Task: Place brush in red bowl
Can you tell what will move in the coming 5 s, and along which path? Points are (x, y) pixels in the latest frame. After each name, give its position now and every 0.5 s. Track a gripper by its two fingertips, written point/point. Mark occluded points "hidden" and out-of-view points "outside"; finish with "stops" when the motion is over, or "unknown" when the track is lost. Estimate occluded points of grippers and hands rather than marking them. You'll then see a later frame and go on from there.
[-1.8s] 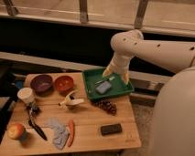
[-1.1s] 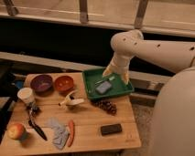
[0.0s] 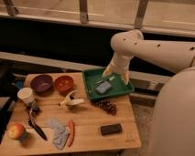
robot's right gripper: (107, 77)/(128, 83) (106, 78)/(127, 83) (84, 87)/(106, 84) (64, 105)/(86, 96) (60, 109)/(82, 99) (57, 105)/(78, 95) (40, 95)/(62, 85) (40, 95)/(62, 85) (38, 103)/(59, 94) (33, 106)/(55, 97) (34, 107)/(55, 98)

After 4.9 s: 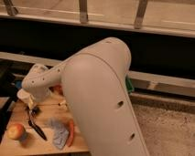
black-handled dish brush: (35, 121) (35, 121) (35, 121) (35, 121) (35, 121) (36, 121) (36, 120) (35, 119) (36, 109) (42, 99) (50, 91)
robot's right gripper: (33, 106)/(55, 97) (35, 111)/(56, 103) (30, 113)/(51, 105) (24, 116)/(46, 108) (23, 120)/(44, 112) (28, 119)/(41, 114) (33, 117)/(35, 117) (32, 119)/(33, 118) (31, 109)/(33, 108) (38, 95)/(40, 95) (47, 87)/(49, 87)

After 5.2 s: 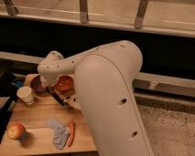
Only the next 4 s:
black-handled dish brush: (54, 89) (57, 85) (62, 86) (65, 89) (66, 91) (67, 92) stops
banana peel: (73, 102) (74, 105) (74, 106) (75, 109) (80, 120) (85, 129) stops
robot's right gripper: (51, 84)/(52, 84) (53, 79)/(54, 79) (60, 79)/(61, 79) (63, 84)/(65, 83) (61, 87)/(70, 87) (57, 88)/(76, 87) (55, 86)/(74, 85) (54, 82)/(74, 82) (61, 77)/(81, 79)

